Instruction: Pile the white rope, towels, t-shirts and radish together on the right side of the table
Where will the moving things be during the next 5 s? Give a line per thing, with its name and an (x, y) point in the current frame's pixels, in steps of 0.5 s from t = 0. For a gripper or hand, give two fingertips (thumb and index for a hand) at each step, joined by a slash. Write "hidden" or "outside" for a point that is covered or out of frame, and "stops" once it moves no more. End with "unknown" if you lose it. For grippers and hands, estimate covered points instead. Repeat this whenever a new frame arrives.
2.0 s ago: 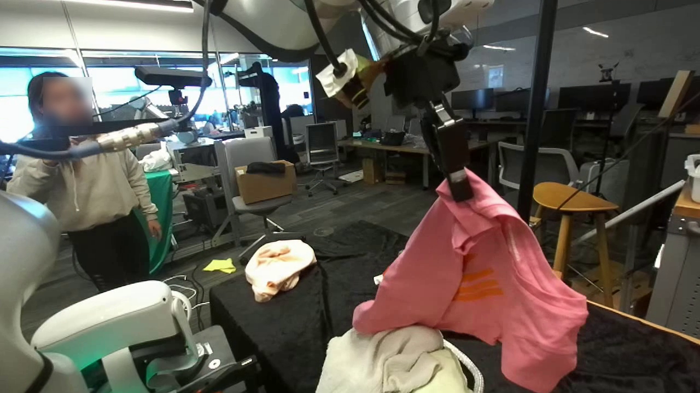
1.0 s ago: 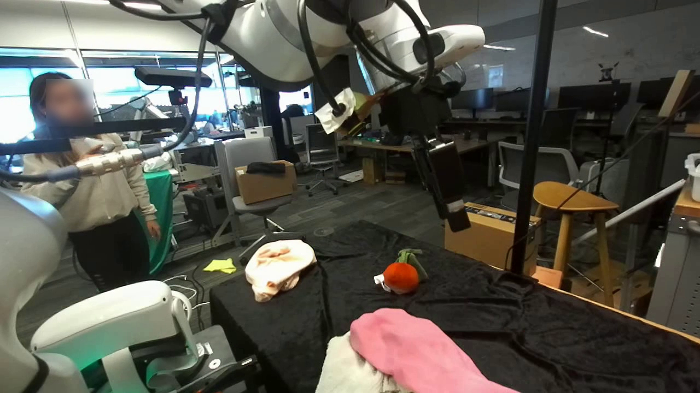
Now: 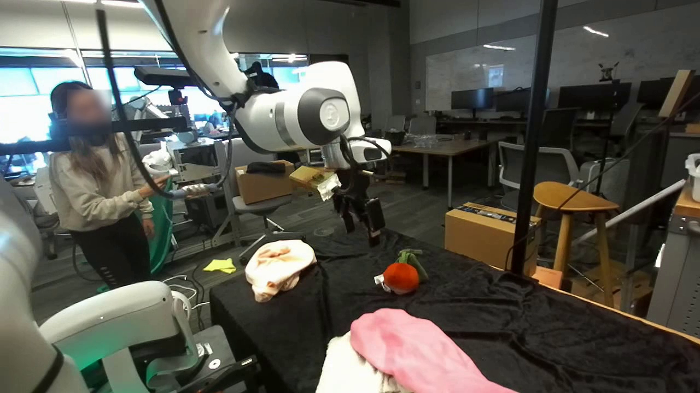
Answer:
red plush radish with green leaves: (402, 274) (402, 274) (402, 274) (402, 274) (402, 274) (398, 274) (396, 273) (391, 261) (385, 248) (399, 271) (412, 309)
hand on the left: (159, 178)/(170, 180) (169, 187)/(182, 187) (175, 195)/(187, 195) (172, 201)/(184, 200) (169, 203)/(180, 203) (165, 202)/(176, 204) (161, 191)/(173, 192) (142, 178)/(154, 180) (120, 166)/(132, 168) (106, 183)/(118, 186) (106, 198)/(118, 201)
gripper: (375, 243)/(352, 231) (382, 253)/(355, 242) (405, 258)/(377, 246) (414, 267)/(385, 253) (409, 274)/(381, 259) (405, 279)/(380, 265) (396, 277)/(387, 272) (394, 261)/(390, 258) (383, 246)/(379, 244) (388, 266)/(383, 263) (408, 311)/(404, 307)

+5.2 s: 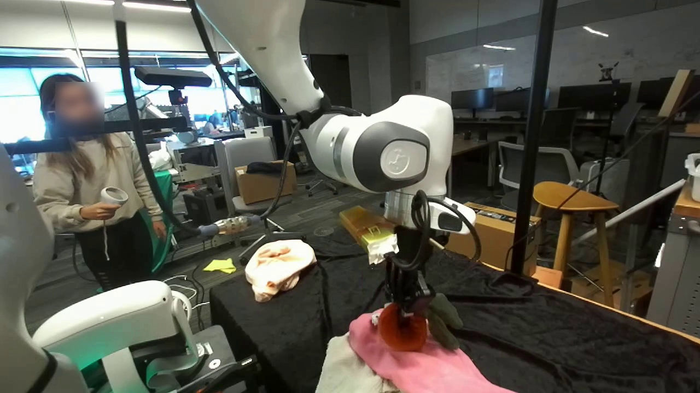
red plush radish with green leaves: (416, 325) (408, 342) stops
hand on the left: (108, 203)/(120, 206) (110, 209)/(122, 212) (110, 200)/(122, 203) (102, 171)/(114, 174) (118, 163)/(130, 165) (133, 158)/(146, 159) (133, 167)/(146, 169) (140, 169)/(152, 171) (148, 168)/(159, 170) stops
hand on the right: (155, 233)/(161, 240) (155, 234)/(161, 241) (155, 234)/(161, 241) (154, 235)/(160, 242) (156, 232)/(161, 240) (156, 229)/(162, 237) (141, 229)/(146, 237) (141, 226)/(146, 234) (149, 222)/(154, 230) (154, 219)/(159, 227) (154, 219)/(158, 227)
gripper: (404, 325)/(400, 320) (391, 350)/(387, 344) (390, 349)/(386, 343) (397, 341)/(384, 322) (390, 289)/(367, 267) (348, 249)/(324, 238) (312, 252)/(288, 244) (298, 272)/(275, 262) (290, 261)/(270, 248) (287, 250)/(268, 236) (281, 258)/(261, 245)

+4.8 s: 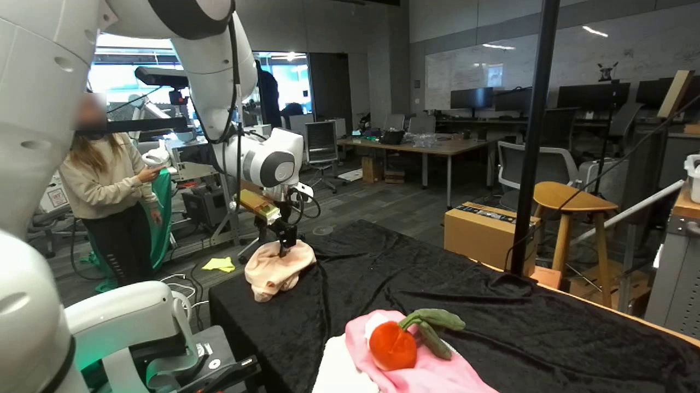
peach cloth: (278, 267) (278, 267) (277, 267) (276, 266) (281, 260) (298, 255) (337, 251) (374, 244) (395, 240) (417, 235) (427, 264)
hand on the left: (151, 168)/(161, 169) (150, 168)/(160, 170) (150, 168)/(160, 170) (148, 163)/(159, 165) (142, 157)/(154, 160) (129, 155)/(142, 157) (102, 148)/(114, 149) (75, 138)/(87, 139) (58, 131)/(71, 133) (41, 124)/(55, 126) (33, 123)/(47, 125)
hand on the right: (154, 219)/(159, 227) (153, 219)/(158, 227) (153, 219)/(157, 227) (154, 220)/(159, 227) (156, 222)/(162, 229) (153, 227)/(159, 234) (147, 234)/(154, 241) stops
gripper: (283, 254)/(263, 241) (280, 261)/(260, 248) (279, 262)/(261, 251) (274, 260)/(268, 256) (278, 247)/(275, 245) (301, 231)/(298, 229) (344, 221)/(340, 218) (388, 197)/(384, 194) (415, 168)/(410, 164) (422, 155)/(417, 152) (426, 169)/(409, 159)

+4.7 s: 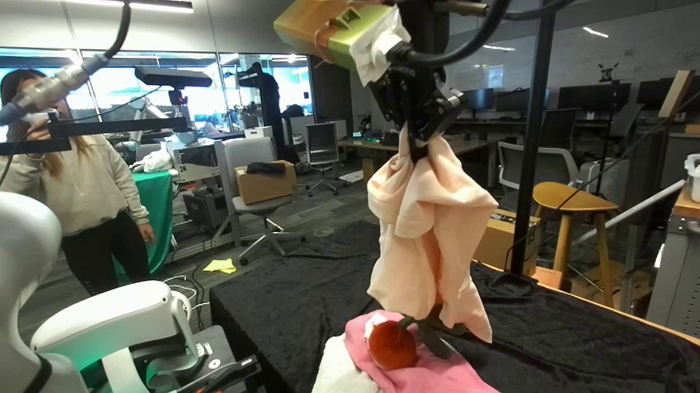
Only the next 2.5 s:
peach cloth: (427, 233) (427, 291) (427, 349) stops
gripper: (421, 159)/(415, 155) (432, 178)/(401, 160) (387, 213)/(344, 182) (304, 213)/(264, 189) (291, 206)/(252, 192) (309, 192)/(269, 180)

